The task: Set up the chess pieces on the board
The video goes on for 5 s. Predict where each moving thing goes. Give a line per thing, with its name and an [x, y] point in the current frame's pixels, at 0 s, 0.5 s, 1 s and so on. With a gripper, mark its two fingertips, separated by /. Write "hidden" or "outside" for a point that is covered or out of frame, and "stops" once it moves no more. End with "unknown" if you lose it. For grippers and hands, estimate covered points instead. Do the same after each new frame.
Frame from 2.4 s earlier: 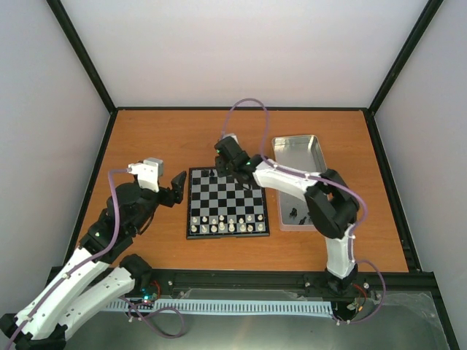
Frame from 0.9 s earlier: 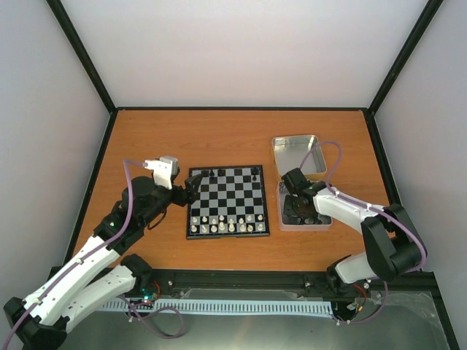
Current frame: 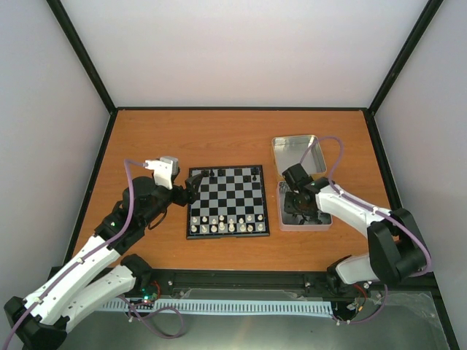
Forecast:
right gripper: [290, 209]/[293, 214] [289, 208]/[292, 213] [279, 192]/[280, 197] [247, 179]/[248, 183] [239, 178]/[241, 183] [235, 177]/[236, 183] [236, 173]/[237, 180] [258, 177]/[260, 185] [299, 196]/[302, 203] [301, 195]/[305, 201] [299, 194]/[302, 199]

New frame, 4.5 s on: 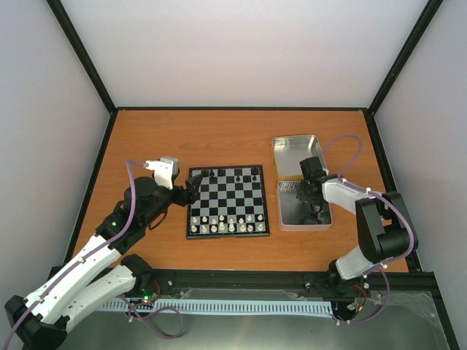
black chess rook: hidden hidden [267, 179] [252, 179] [242, 181] [241, 183] [239, 183] [239, 182] hidden hidden hidden
left gripper: [202, 174]/[199, 183] [207, 175]/[205, 182] [217, 177]/[225, 183] [229, 177]/[235, 184] [239, 179]/[241, 186] [243, 183]/[243, 189] [241, 183]/[242, 188] [240, 183]/[241, 187] [228, 185]/[229, 189] [210, 182]/[212, 187] [196, 172]/[196, 177]
right gripper: [301, 195]/[305, 201] [299, 193]/[301, 198] [272, 179]/[274, 184] [252, 177]/[253, 181] [243, 178]/[244, 183] [242, 181]/[243, 185] [240, 180]/[242, 186] [239, 179]/[242, 188] [242, 179]/[246, 192] [251, 179]/[257, 193] [271, 177]/[278, 190]

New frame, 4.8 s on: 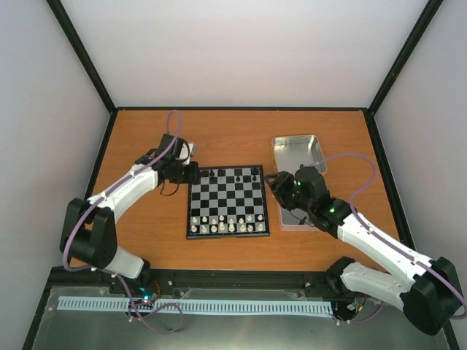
left gripper: [197, 174]/[197, 179] [195, 168]/[195, 172] [195, 167]/[195, 172] stops
right gripper: [265, 177]/[273, 190] [284, 177]/[288, 190] [285, 178]/[290, 190] [286, 178]/[291, 190] [287, 179]/[292, 190] [288, 179]/[293, 190] [289, 180]/[295, 191] [290, 180]/[296, 191] [291, 181]/[297, 191] stops

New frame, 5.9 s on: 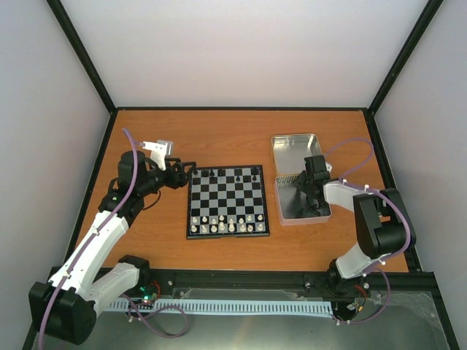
tall black chess piece: [311, 208] [310, 206] [310, 205] [310, 203] [309, 202] [309, 201] [309, 200] [309, 200] [308, 199] [307, 198] hidden
right gripper: [294, 182]/[302, 192] [294, 181]/[302, 190] [294, 180]/[301, 189] [294, 180]/[301, 188] [294, 178]/[299, 186] [293, 178]/[298, 186] [293, 178]/[297, 185] [293, 177]/[298, 185] [292, 176]/[297, 184] [291, 177]/[295, 185] [290, 179]/[294, 187]

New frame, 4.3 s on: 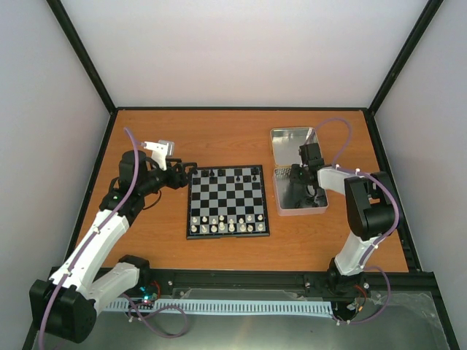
tall black chess piece: [307, 198] hidden hidden hidden hidden [276, 180] [269, 188] hidden hidden hidden hidden
left gripper: [196, 163]/[194, 172] [196, 163]/[194, 172] [196, 163]/[194, 172] [196, 163]/[194, 172] [199, 164]/[198, 172] [204, 166]/[202, 173] [208, 167]/[207, 173] stops
right gripper: [291, 176]/[296, 184] [290, 178]/[295, 186] [289, 180]/[294, 187] [288, 179]/[293, 184] [282, 176]/[285, 181] [274, 171]/[275, 176] [263, 168]/[265, 174] [265, 182]/[267, 191] [264, 186]/[266, 192] [263, 183]/[265, 189] [262, 180]/[263, 185]

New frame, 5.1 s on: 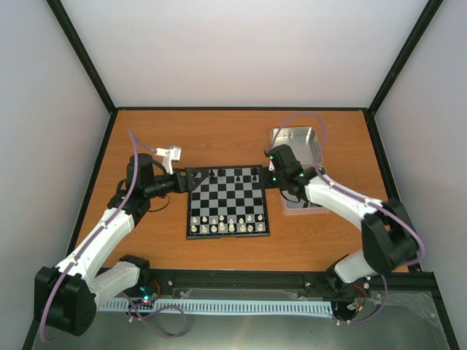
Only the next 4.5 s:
tall black chess piece: hidden [233, 181] [224, 186] [222, 187] [223, 182] [218, 190] [218, 179] [218, 168] hidden hidden
left gripper: [210, 169]/[209, 174] [218, 176]/[219, 180] [223, 182]/[223, 186] [223, 184]/[223, 188] [220, 180]/[220, 183] [216, 188]/[216, 191] [216, 177]/[216, 180] [222, 167]/[219, 171] [232, 170]/[228, 175] [240, 173]/[236, 176]
right gripper: [261, 179]/[263, 184] [234, 180]/[234, 184] [225, 185]/[225, 188] [223, 186]/[223, 191] [236, 178]/[228, 190] [248, 173]/[240, 181] [255, 174]/[253, 184] [262, 176]/[266, 189] [273, 177]/[277, 192] [278, 179]/[281, 194]

